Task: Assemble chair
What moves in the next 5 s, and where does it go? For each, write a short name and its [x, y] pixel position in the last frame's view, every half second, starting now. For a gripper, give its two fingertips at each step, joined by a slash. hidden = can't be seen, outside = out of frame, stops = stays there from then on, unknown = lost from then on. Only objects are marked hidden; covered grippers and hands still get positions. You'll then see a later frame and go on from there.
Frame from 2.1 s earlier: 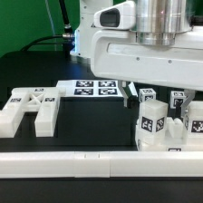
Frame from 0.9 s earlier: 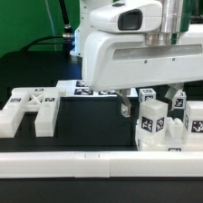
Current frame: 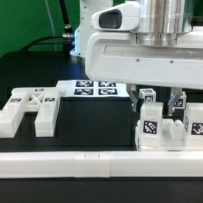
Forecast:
gripper: [144, 112]/[163, 113] [147, 111]/[164, 115] [139, 109]/[174, 117] [132, 113]/[176, 114] [131, 116]/[171, 112] [137, 115]/[161, 112] [141, 114]/[160, 113] [145, 112]/[164, 115] [147, 111]/[165, 116] [135, 109]/[175, 117] [131, 113]/[175, 114]

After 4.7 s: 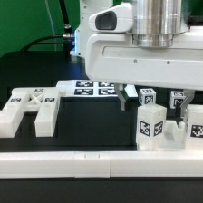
white chair leg: [152, 128] [152, 128] [152, 128] [151, 128] [150, 128] [148, 126] [144, 123] stops
white chair leg: [197, 127] [197, 127] [197, 127] [197, 127] [195, 127] [194, 127] [191, 126] [189, 126] stops
white chair seat with pegs: [172, 141] [172, 141] [172, 141] [171, 142] [169, 142] [168, 141] [166, 139] [165, 139] stops
gripper: [133, 111]/[176, 116] [130, 114]/[173, 112] [128, 114]/[167, 109] [131, 115]/[162, 109] [138, 113]/[156, 111] [141, 110]/[160, 111] [136, 106]/[156, 110] [130, 98]/[172, 105] [124, 94]/[166, 98] [121, 101]/[162, 106] [120, 120]/[159, 126]

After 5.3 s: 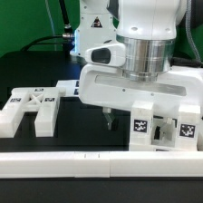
white chair leg: [141, 123] [141, 124] [141, 122] [139, 106] [132, 88] [117, 100] [103, 114] [103, 119] [103, 124] stops
white chair leg: [188, 127] [187, 126] [187, 124] [186, 108] [180, 89] [164, 100] [146, 116] [143, 122] [139, 130] [138, 132] [138, 132]
white chair seat with pegs: [163, 140] [163, 139] [162, 137] [160, 123] [152, 104] [138, 105] [125, 107] [125, 106] [128, 105] stops
gripper: [118, 130]/[156, 136] [118, 134]/[155, 141] [126, 136]/[145, 139] [126, 108]/[145, 111] [119, 95]/[138, 97] [105, 91]/[124, 94] [95, 93]/[113, 97] [95, 93]/[112, 98] [86, 93]/[119, 102] [74, 95]/[108, 103] [64, 93]/[99, 101]

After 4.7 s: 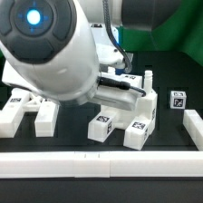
gripper: [66, 92]/[101, 99] [64, 100]/[101, 106] [40, 96]/[79, 96] [34, 101]/[74, 100] [29, 104]/[67, 102] [29, 107]/[66, 106] [30, 109]/[66, 108] [29, 117]/[64, 116] [30, 122]/[64, 121] [30, 122]/[64, 121] [38, 122]/[53, 121]

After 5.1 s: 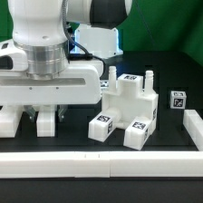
white chair back: [31, 108] [37, 101] [46, 77] [51, 75] [61, 65] [74, 57] [88, 53] [113, 48] [128, 47] [133, 50] [136, 57]
gripper: [38, 122]/[54, 121] [46, 112]/[62, 112] [55, 88]/[72, 88] [56, 91]/[73, 91] [66, 73]/[82, 74] [70, 70]/[86, 72] [84, 62]/[98, 65] [109, 56]/[125, 59] [129, 55]/[146, 57] [135, 57]/[152, 59] [139, 65]/[157, 67]

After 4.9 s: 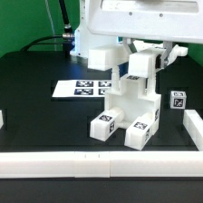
white chair leg: [106, 124] [106, 124] [106, 124] [106, 124] [106, 124] [106, 124] [106, 124] [106, 123] [105, 121] [102, 121] [103, 123]
white chair leg: [140, 132] [140, 132] [140, 132] [140, 132] [140, 132] [140, 132] [140, 132] [140, 131] [138, 129] [136, 130] [137, 131]
white chair back: [136, 56] [134, 59] [133, 61] [135, 61] [137, 61] [137, 61] [137, 62] [135, 67] [133, 79] [129, 85] [130, 86]
gripper: [140, 65]/[157, 67] [138, 67]/[155, 69] [137, 69]/[154, 71] [138, 69]/[156, 71] [141, 69]/[158, 71] [141, 69]/[158, 71] [140, 71]/[157, 73] [139, 73]/[156, 75] [139, 87]/[155, 90] [134, 94]/[150, 97] [133, 94]/[152, 98]

